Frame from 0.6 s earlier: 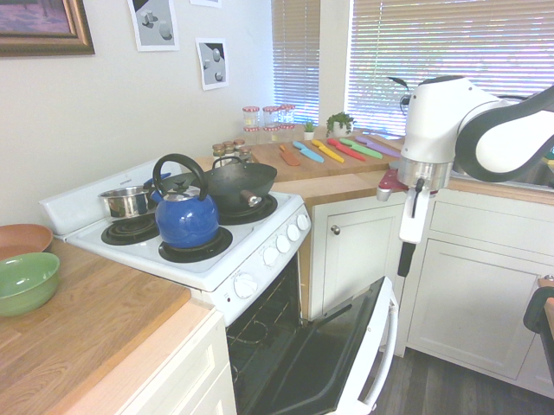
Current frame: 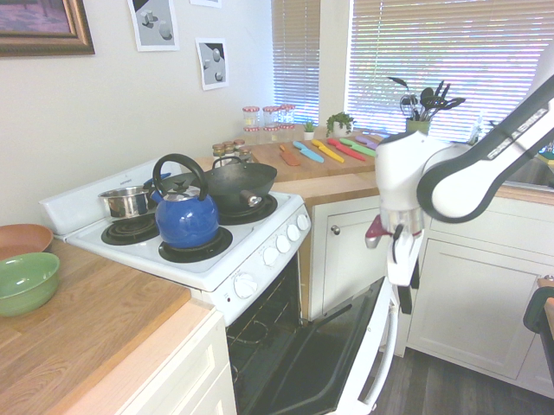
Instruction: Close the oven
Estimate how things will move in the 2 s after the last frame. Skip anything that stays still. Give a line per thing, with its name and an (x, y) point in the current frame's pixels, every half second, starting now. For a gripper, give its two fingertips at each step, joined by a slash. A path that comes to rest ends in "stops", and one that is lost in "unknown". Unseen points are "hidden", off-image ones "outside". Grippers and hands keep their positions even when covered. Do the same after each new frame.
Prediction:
white oven door: (327, 361) (327, 361) (327, 361) (321, 361) (290, 365)
robot gripper: (407, 313)/(415, 288) (399, 355)/(408, 330) (394, 364)/(399, 339) (373, 364)/(383, 340) (310, 354)/(326, 330)

